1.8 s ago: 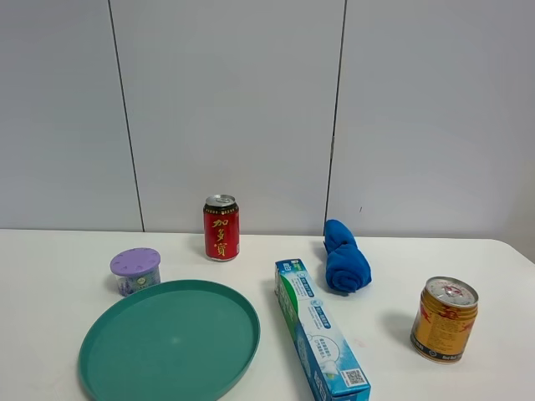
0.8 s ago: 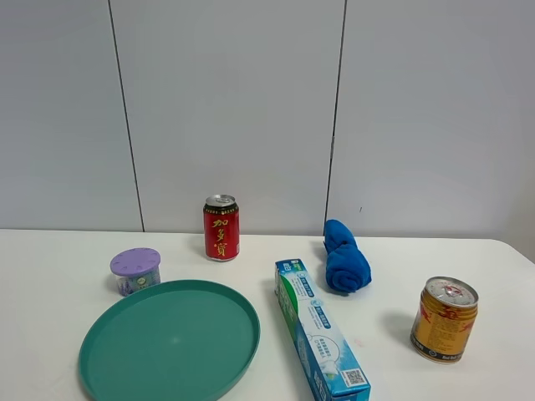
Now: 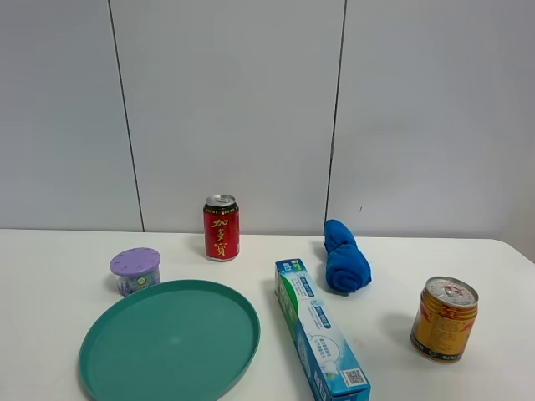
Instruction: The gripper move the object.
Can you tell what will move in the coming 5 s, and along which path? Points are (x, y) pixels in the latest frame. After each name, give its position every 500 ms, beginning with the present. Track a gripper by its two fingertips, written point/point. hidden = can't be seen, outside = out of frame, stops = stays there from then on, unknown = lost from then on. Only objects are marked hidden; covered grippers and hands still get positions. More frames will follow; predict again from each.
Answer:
gold Red Bull can: (445, 319) (445, 319) (445, 319) (445, 319) (445, 319) (445, 319) (445, 319) (444, 320) (454, 323) (412, 202) (309, 209)
black robot gripper: outside outside (450, 220)/(527, 211) (422, 267)/(491, 252) (419, 272)/(488, 257) (415, 301)/(483, 284) (413, 334)/(479, 316) (420, 334)/(470, 318) (432, 335)/(480, 319) (387, 213)/(438, 195) (286, 225)/(334, 201)

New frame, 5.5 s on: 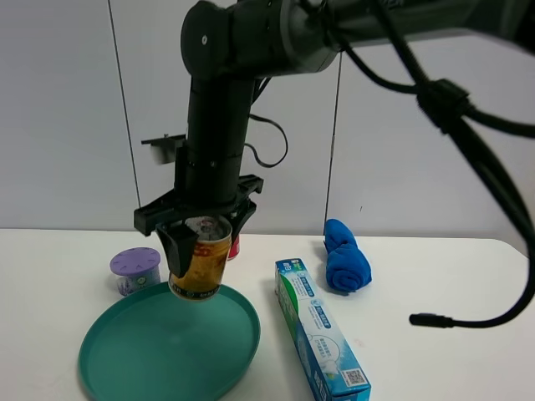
gold Red Bull can: (201, 256) (189, 275) (198, 303) (200, 312) (202, 310) stops
black robot gripper: (179, 277)/(222, 247) (167, 295)/(212, 264) (178, 325)/(219, 290) (181, 335)/(220, 298) (179, 332)/(226, 291) (176, 324)/(232, 280) (155, 165)/(234, 146) outside outside outside outside

